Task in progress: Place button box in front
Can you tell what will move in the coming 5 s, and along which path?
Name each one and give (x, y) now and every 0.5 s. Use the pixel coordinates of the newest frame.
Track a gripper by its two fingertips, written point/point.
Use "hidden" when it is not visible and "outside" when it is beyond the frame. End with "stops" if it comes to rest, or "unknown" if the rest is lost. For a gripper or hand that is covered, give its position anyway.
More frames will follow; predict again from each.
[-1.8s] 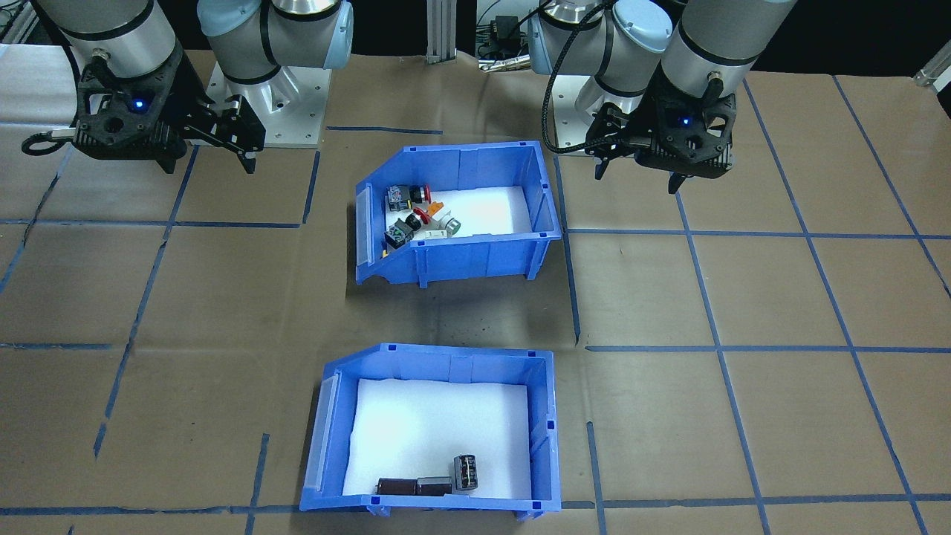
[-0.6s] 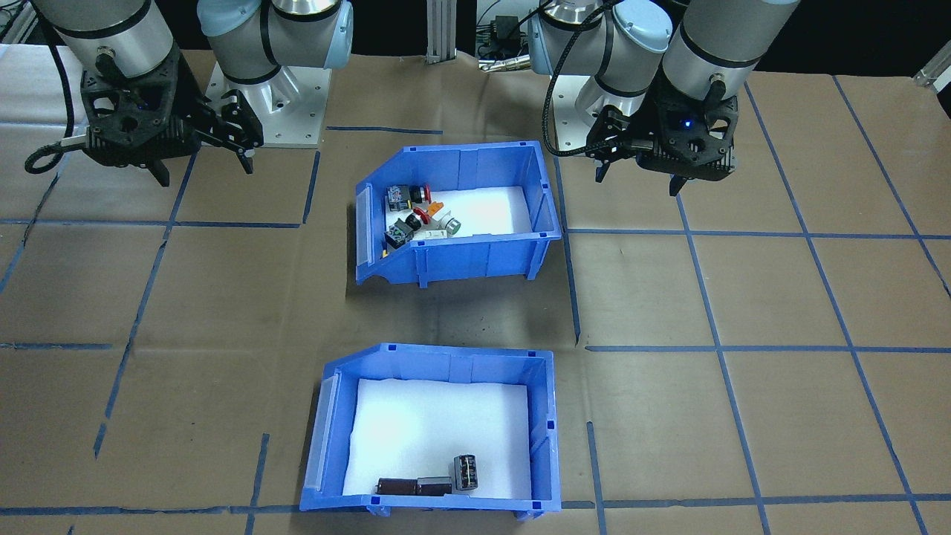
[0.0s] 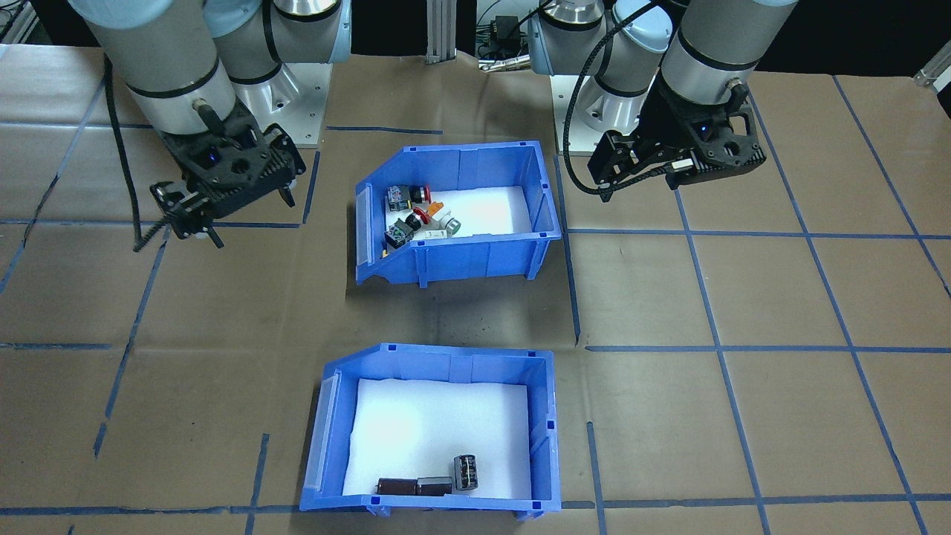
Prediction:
blue bin with push buttons: (458, 213) (458, 213) (458, 213) (458, 213) (458, 213) (458, 213) (458, 213) (458, 214) (470, 234) (465, 291) (432, 404)
blue bin with dark capacitors: (434, 429) (434, 429) (434, 429) (434, 429) (434, 429) (434, 429) (389, 442) (338, 453) (196, 413) (116, 370) (131, 320)
left gripper: (291, 205)/(220, 247) (349, 260)/(301, 285) (406, 315)/(381, 323) (463, 370)/(462, 361) (469, 387)/(469, 376) (473, 403)/(473, 391) (425, 400)/(425, 388) (371, 395)/(371, 383) (195, 354)/(200, 343) (96, 312)/(103, 302) (119, 266)/(125, 259)
right gripper: (606, 201)/(673, 189) (575, 181)/(620, 170) (544, 161)/(567, 152) (513, 141)/(514, 133) (497, 151)/(498, 143) (481, 163)/(484, 155) (472, 169)/(475, 161) (464, 175)/(467, 167) (476, 189)/(478, 182) (473, 239)/(475, 231) (449, 345)/(450, 334)

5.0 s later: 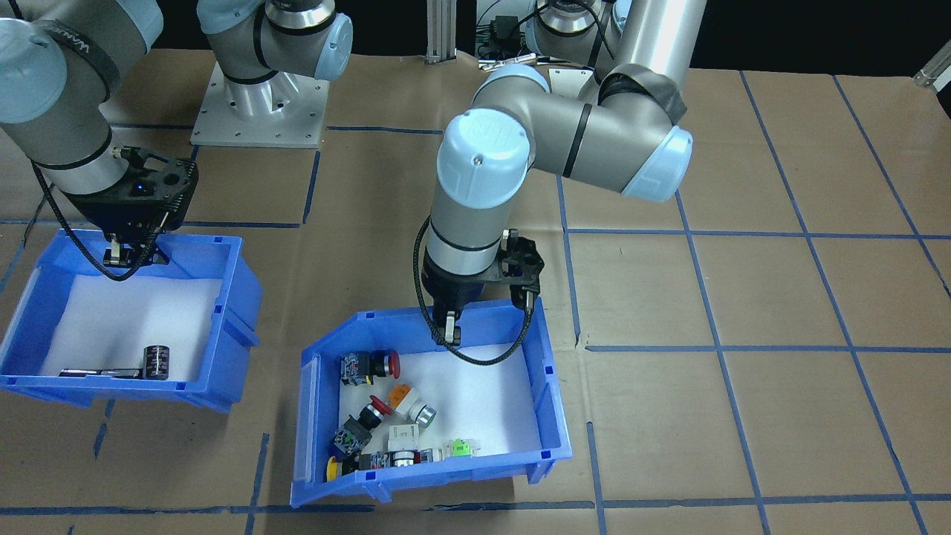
blue bin with push buttons: (432, 404) (415, 420) (404, 431) stops
blue bin with dark capacitors: (131, 320) (133, 317) (139, 308) (154, 287) (170, 266) (196, 249) (249, 242) (298, 243) (346, 243) (389, 244) (389, 246)
left gripper: (119, 266)/(125, 259) (123, 264)/(129, 257) (132, 256)/(138, 248) (150, 234)/(156, 227) (168, 213)/(173, 206) (200, 195)/(204, 188) (264, 189)/(267, 182) (315, 192)/(318, 185) (366, 195)/(368, 188) (410, 198)/(411, 190) (394, 199)/(393, 190)
right gripper: (449, 345)/(450, 334) (434, 369)/(436, 358) (431, 370)/(436, 360) (455, 325)/(463, 315) (479, 280)/(491, 270) (520, 224)/(551, 215) (593, 153)/(670, 150) (602, 159)/(678, 159) (610, 165)/(686, 169) (618, 171)/(692, 177) (618, 172)/(693, 178)

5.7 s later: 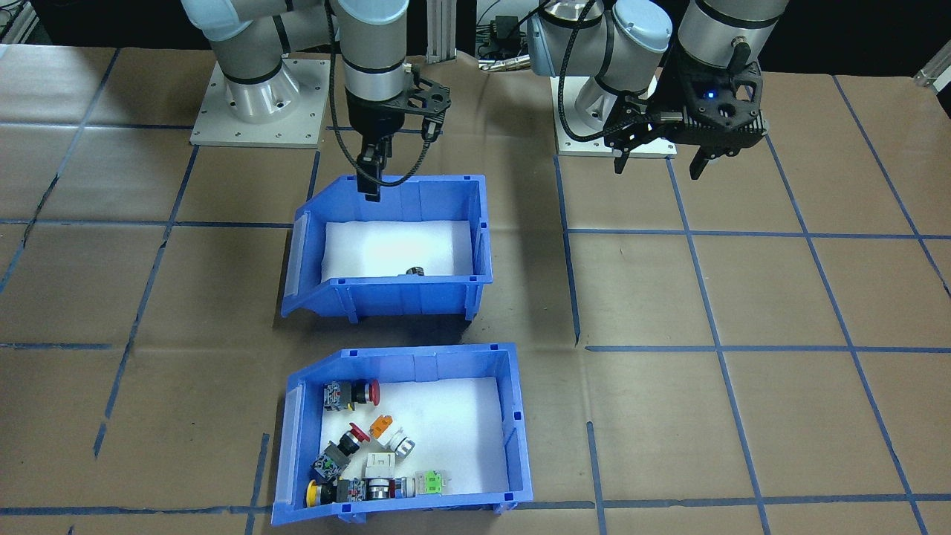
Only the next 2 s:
left gripper: (371, 201)/(367, 189) (335, 202)/(300, 201) (298, 204)/(233, 212) (266, 206)/(179, 219) (253, 208)/(170, 209)

